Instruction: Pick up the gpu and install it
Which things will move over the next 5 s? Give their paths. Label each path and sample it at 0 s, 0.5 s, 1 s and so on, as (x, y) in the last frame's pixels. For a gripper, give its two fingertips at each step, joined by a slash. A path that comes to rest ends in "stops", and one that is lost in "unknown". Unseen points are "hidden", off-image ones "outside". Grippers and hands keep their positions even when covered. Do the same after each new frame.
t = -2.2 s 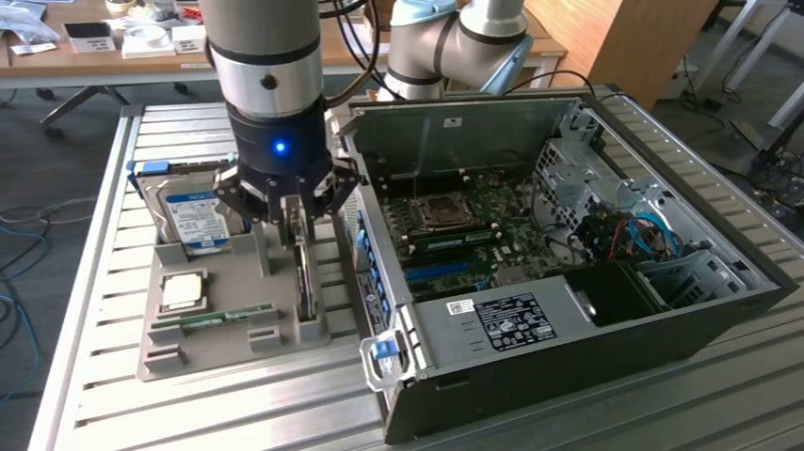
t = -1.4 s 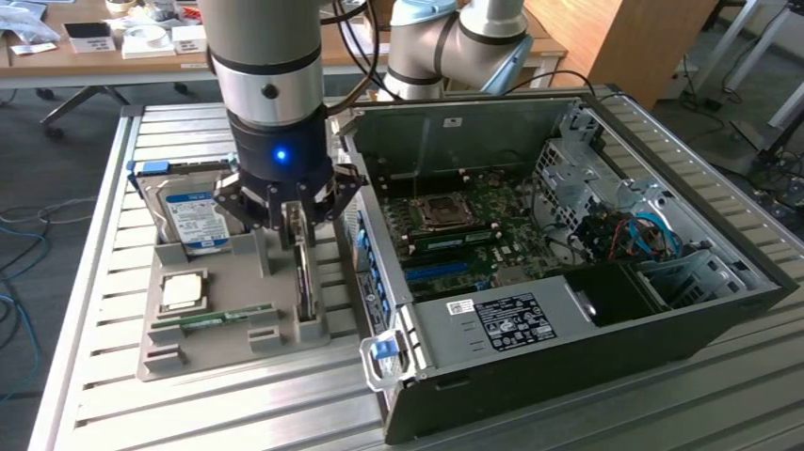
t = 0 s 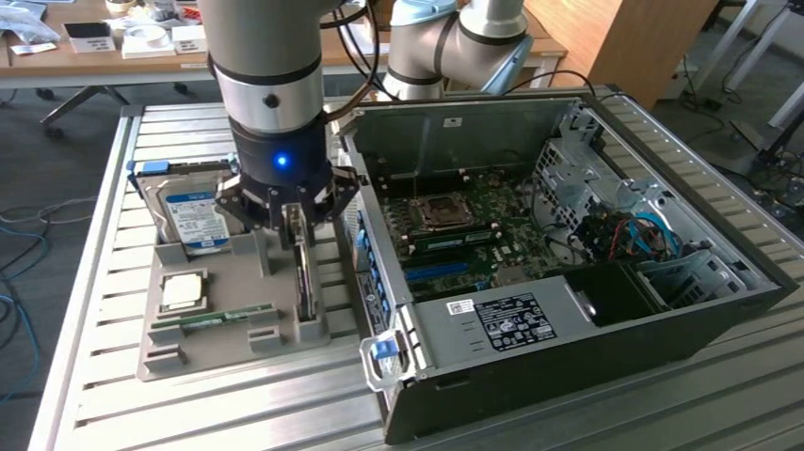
gripper: (312, 241)/(288, 244) (312, 241)/(288, 244) (312, 244)/(289, 247) (312, 248)/(290, 251) (313, 252)/(290, 254) stops

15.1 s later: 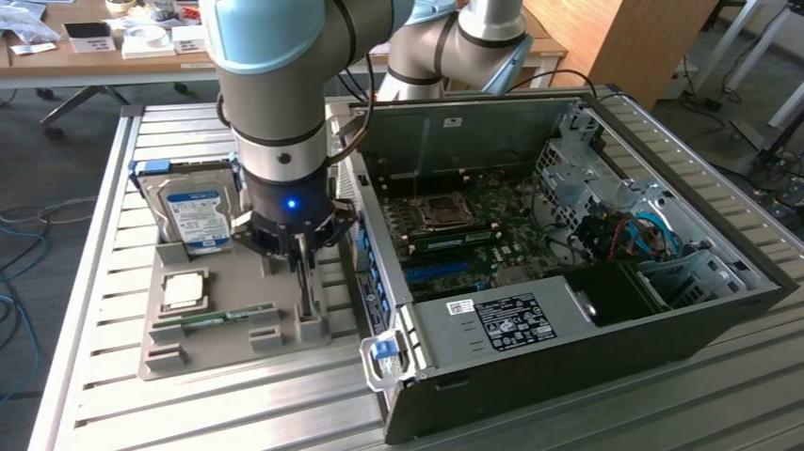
graphics card: (303, 259) (302, 255) (301, 250) (301, 244) (300, 238) (300, 235) (300, 234) (299, 233) (299, 230) (299, 225) (298, 222)
gripper: (311, 262)/(297, 264) (310, 256)/(296, 258) (309, 250)/(295, 253) (309, 244)/(294, 247) (308, 238)/(293, 241) (308, 235)/(292, 237) (308, 235)/(292, 237) (308, 233)/(292, 236) (307, 230)/(292, 232) (307, 226)/(291, 228) (306, 221)/(290, 223)

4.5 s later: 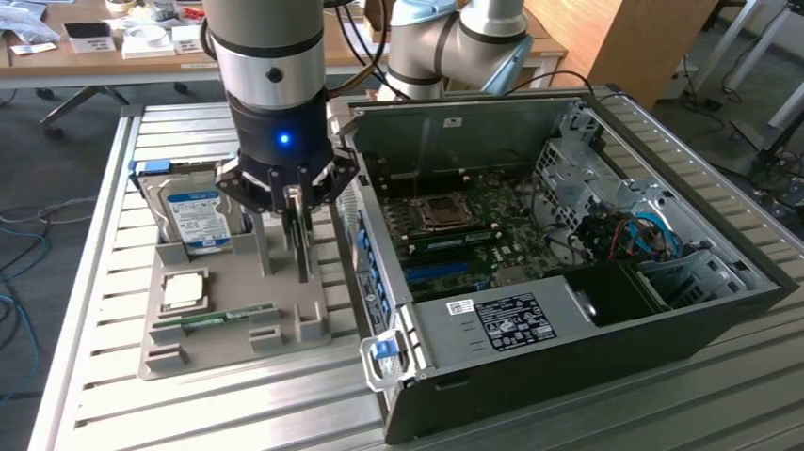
graphics card: (299, 225) (298, 222) (298, 218) (297, 213) (297, 209) (296, 206) (296, 203) (295, 200) (295, 197) stops
gripper: (307, 226)/(291, 228) (306, 221)/(290, 223) (306, 217)/(290, 219) (305, 212)/(289, 215) (305, 208)/(288, 210) (304, 204)/(288, 207) (304, 201)/(287, 203) (304, 198)/(287, 201) (303, 196)/(287, 198) stops

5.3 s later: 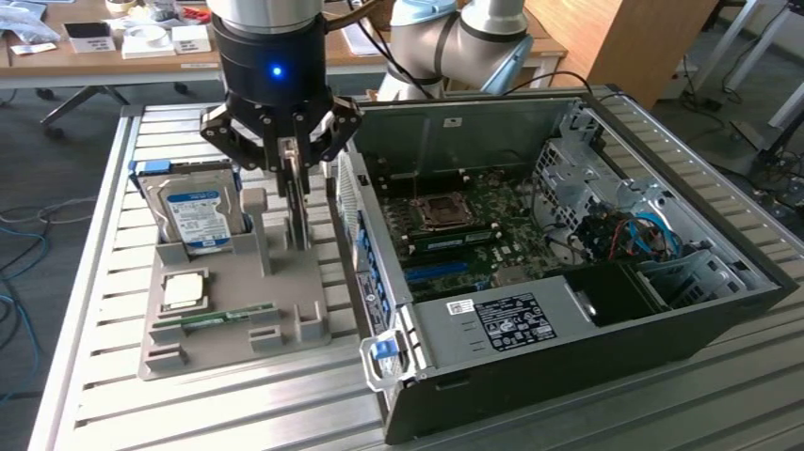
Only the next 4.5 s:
graphics card: (294, 190) (294, 189) (294, 187) (294, 183) (293, 181) (293, 178) (293, 176) stops
gripper: (303, 190)/(286, 192) (302, 187)/(285, 190) (302, 185)/(285, 187) (302, 182)/(285, 185) (301, 180)/(284, 182) (301, 177)/(284, 179) (301, 174)/(283, 176) stops

